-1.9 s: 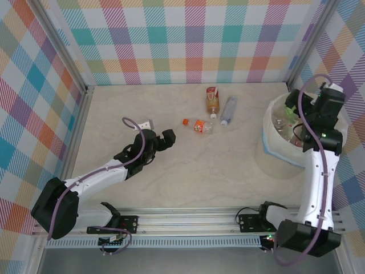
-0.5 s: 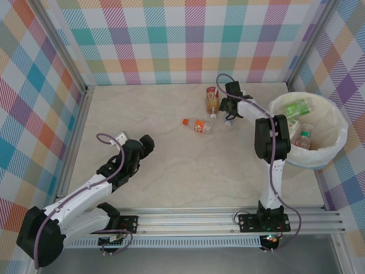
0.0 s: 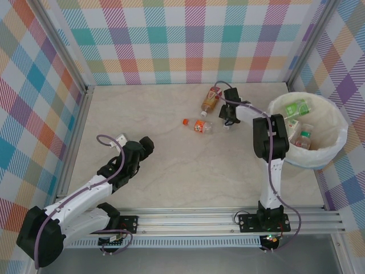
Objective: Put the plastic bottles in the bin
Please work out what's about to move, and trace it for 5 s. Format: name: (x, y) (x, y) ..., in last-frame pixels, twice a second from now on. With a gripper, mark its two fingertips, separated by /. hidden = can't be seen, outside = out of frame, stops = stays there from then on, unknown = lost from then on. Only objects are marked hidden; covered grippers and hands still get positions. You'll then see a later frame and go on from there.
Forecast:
clear bottle with white cap: (229, 112) (233, 106) (254, 95) (316, 99) (312, 109) (308, 119) (304, 126) stops
small bottle with orange cap and label: (198, 126) (198, 126) (198, 126) (198, 126) (198, 126) (198, 126) (198, 126) (198, 126) (199, 125) (203, 120) (208, 116)
robot's left gripper: (130, 152)/(146, 140) (131, 154)/(146, 142) (135, 156)/(150, 144) (137, 152)/(152, 140) (139, 149)/(154, 137) (142, 145)/(157, 133) (147, 146)/(162, 133) (147, 152)/(161, 139) (136, 152)/(150, 138) (129, 152)/(145, 139) (135, 150)/(151, 138)
robot's right gripper: (224, 114)/(233, 117) (224, 104)/(233, 106) (239, 96)/(249, 96) (317, 107)/(330, 112) (315, 113)/(340, 122) (281, 102)/(308, 107) (219, 100)/(237, 97) (181, 124)/(194, 113) (186, 127)/(198, 115) (190, 130)/(197, 123) (196, 120)/(204, 113)

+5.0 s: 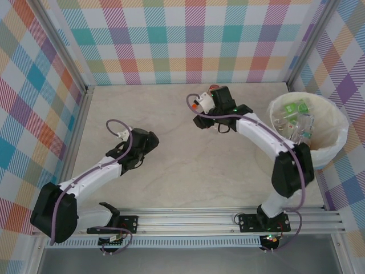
small bottle with orange cap and label: (208, 116) (251, 102) hidden hidden (319, 140) (319, 140) (319, 140) (319, 140) (319, 140) (319, 140) hidden
amber bottle with red and gold label: (212, 99) (212, 99) (212, 99) (212, 99) (212, 99) (212, 99) (211, 99) (210, 98) (210, 89) (228, 83) (259, 91)
robot's left gripper: (135, 150)/(151, 138) (139, 146)/(154, 134) (139, 146)/(155, 134) (140, 146)/(156, 135) (141, 139)/(157, 129) (141, 142)/(156, 131) (138, 144)/(153, 133) (137, 147)/(152, 136) (136, 146)/(151, 135) (138, 145)/(153, 135) (142, 144)/(157, 133)
robot's right gripper: (196, 120)/(204, 113) (229, 97)/(240, 92) (295, 87)/(310, 88) (308, 100)/(334, 103) (228, 85)/(248, 80) (205, 99)/(224, 99) (201, 95)/(218, 98) (206, 103)/(216, 105) (202, 90)/(213, 90) (214, 85)/(226, 81) (260, 95)/(276, 93)

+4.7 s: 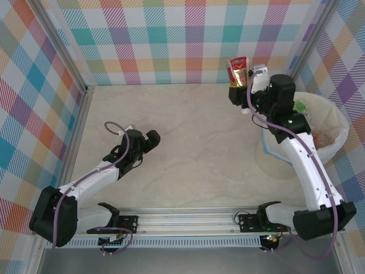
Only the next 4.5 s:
clear bottle with white cap: (301, 127) hidden hidden hidden hidden hidden (299, 127) (302, 127) (307, 130) (311, 133)
amber bottle with red and gold label: (240, 83) (271, 96) (302, 108) (332, 120) (328, 123) (324, 126) (320, 128) (324, 127) (328, 129) (332, 131)
bin with white liner: (306, 130) (306, 130) (306, 130) (306, 130) (306, 130) (306, 130) (306, 130) (309, 130) (313, 131) (317, 133)
robot's left gripper: (140, 145)/(155, 135) (143, 144)/(158, 134) (167, 134)/(182, 130) (175, 132)/(191, 130) (172, 130)/(188, 128) (143, 124)/(162, 119) (107, 142)/(126, 130) (92, 155)/(111, 144) (111, 142)/(129, 138) (110, 139)/(129, 135)
robot's right gripper: (231, 87)/(244, 84) (277, 98)/(295, 98) (317, 109)/(337, 113) (318, 112)/(342, 118) (304, 115)/(332, 121) (251, 103)/(273, 99) (221, 121)/(239, 115) (229, 135)/(246, 131) (231, 134)/(248, 130) (237, 136)/(255, 134)

